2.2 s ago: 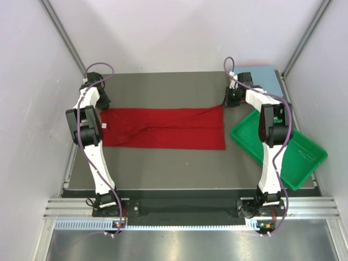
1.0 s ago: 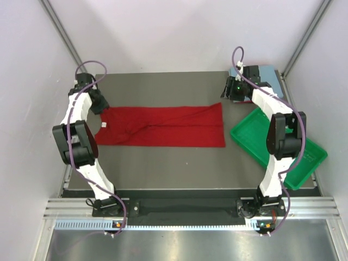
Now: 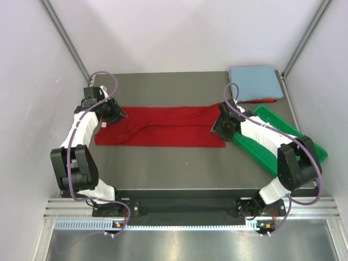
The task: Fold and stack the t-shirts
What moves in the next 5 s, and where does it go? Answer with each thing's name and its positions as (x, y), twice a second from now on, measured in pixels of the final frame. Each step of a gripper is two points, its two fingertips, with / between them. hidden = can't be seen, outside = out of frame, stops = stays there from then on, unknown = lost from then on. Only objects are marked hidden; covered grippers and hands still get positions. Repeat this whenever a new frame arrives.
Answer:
robot's left gripper: (122, 119)/(127, 116) (128, 124)/(132, 121) (127, 124)/(131, 121) (120, 127)/(125, 124) (125, 126)/(131, 124) (129, 125)/(135, 123) (129, 126)/(135, 124) (133, 126)/(136, 125) (136, 124)/(140, 123) (130, 124)/(134, 123) (133, 128)/(135, 127)
robot's right gripper: (213, 134)/(221, 138) (218, 141)/(223, 147) (221, 143)/(224, 147) (226, 146)/(226, 146) (225, 138)/(229, 141) (208, 131)/(216, 134) (203, 130)/(212, 132) stops

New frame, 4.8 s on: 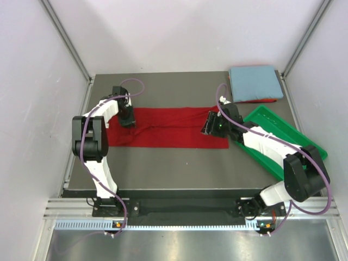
robot's left gripper: (132, 128)/(135, 127) (136, 124)/(137, 124) (142, 132)/(143, 132) (132, 125)/(137, 124) (131, 127)/(136, 126) (134, 122)/(138, 121) (134, 123)/(136, 123) (137, 128)/(137, 128) (143, 128)/(143, 128) (145, 135)/(149, 135) (121, 141)/(126, 138)
robot's right gripper: (202, 131)/(211, 133) (200, 132)/(209, 133) (192, 132)/(201, 133) (177, 123)/(185, 124) (174, 124)/(183, 125) (174, 125)/(183, 125) (174, 124)/(183, 125) (175, 125)/(184, 126) (175, 125)/(184, 126) (170, 129)/(178, 129) (156, 138)/(163, 138)

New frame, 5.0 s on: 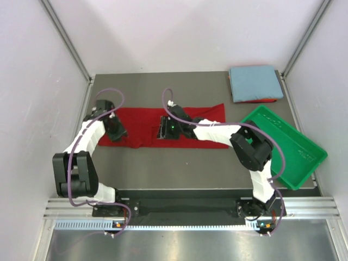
robot's left gripper: (123, 140)/(127, 136) (114, 140)/(120, 134) (119, 140)/(123, 134) (122, 139)/(123, 138) (120, 139)/(120, 139) (115, 136)/(115, 136) (110, 131)/(110, 131) (109, 124)/(109, 124) (109, 121)/(109, 121) (113, 121)/(115, 119) (123, 125)/(125, 124)
robot's right gripper: (157, 138)/(164, 138) (151, 140)/(157, 140) (150, 140)/(155, 141) (149, 141)/(153, 141) (151, 142)/(151, 142) (151, 140)/(151, 140) (149, 132)/(149, 132) (147, 122)/(147, 122) (146, 118)/(148, 119) (150, 115)/(152, 116) (143, 118)/(143, 118)

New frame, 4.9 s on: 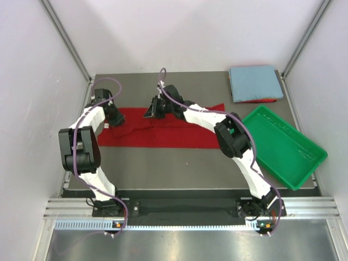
robot's left gripper: (123, 124)/(125, 122) (116, 130)/(118, 129) (110, 119)/(114, 117) (98, 125)/(103, 121) (103, 127)/(108, 123) (102, 122)/(102, 122) (100, 114)/(101, 112) (101, 113)/(105, 109) (100, 109)/(105, 106) (103, 116)/(108, 113) (104, 111)/(104, 111)
robot's right gripper: (144, 117)/(145, 117) (150, 127)/(151, 127) (154, 124)/(156, 124) (162, 122)/(166, 122) (172, 129)/(177, 129) (173, 127)/(177, 127) (173, 126)/(178, 125) (173, 125)/(178, 125) stops

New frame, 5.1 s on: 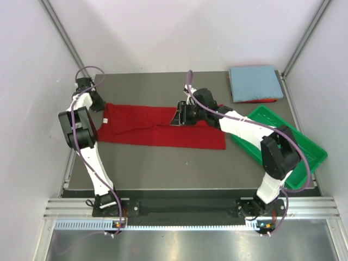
red t-shirt: (162, 126) (156, 120) stops
robot's left gripper: (104, 109)/(104, 109) (109, 90)/(109, 90) (100, 95)/(107, 87) (146, 123)/(154, 118) (177, 156)/(184, 149) (198, 153)/(203, 147) (203, 154)/(207, 150) (204, 155)/(207, 151) (204, 155)/(207, 151) (206, 153)/(208, 150) (205, 157)/(205, 157)
robot's right gripper: (171, 123)/(177, 123) (176, 118)/(182, 118) (194, 130)/(200, 129) (209, 141)/(216, 140) (221, 151)/(229, 151) (224, 152)/(233, 152) (223, 150)/(232, 151) (223, 147)/(231, 149) (223, 146)/(231, 148) (224, 147)/(232, 148) (228, 147)/(236, 147)

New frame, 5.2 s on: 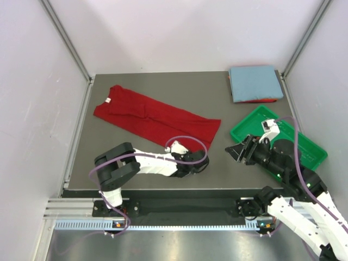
red t-shirt: (156, 123) (157, 132) (158, 134) (158, 134) (158, 134) (158, 134) (158, 134) (154, 130) (152, 128) stops
robot's left gripper: (201, 163)/(201, 163) (187, 181)/(187, 181) (172, 184)/(180, 179) (122, 137)/(128, 129) (103, 122)/(108, 114) (104, 124)/(107, 119) (104, 119)/(106, 114) (107, 99)/(107, 99) (102, 104)/(105, 99) (128, 127)/(133, 122) (121, 120)/(127, 115)
robot's right gripper: (227, 147)/(235, 148) (222, 149)/(232, 148) (221, 148)/(232, 148) (218, 145)/(229, 145) (216, 144)/(226, 143) (212, 141)/(222, 140) (207, 141)/(218, 140) (201, 141)/(211, 140) (202, 139)/(209, 139) (198, 147)/(204, 147) (198, 150)/(198, 150)

